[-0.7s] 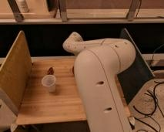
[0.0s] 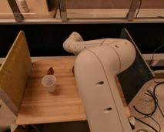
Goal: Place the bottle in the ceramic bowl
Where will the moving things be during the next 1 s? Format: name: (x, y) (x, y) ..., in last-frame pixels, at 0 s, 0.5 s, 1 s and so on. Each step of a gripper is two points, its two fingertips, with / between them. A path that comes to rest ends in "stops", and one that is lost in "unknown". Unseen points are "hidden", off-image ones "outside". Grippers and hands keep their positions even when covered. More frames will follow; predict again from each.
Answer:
robot's right gripper: (89, 65)/(91, 65) (85, 65)/(96, 65) (84, 65)/(96, 65)

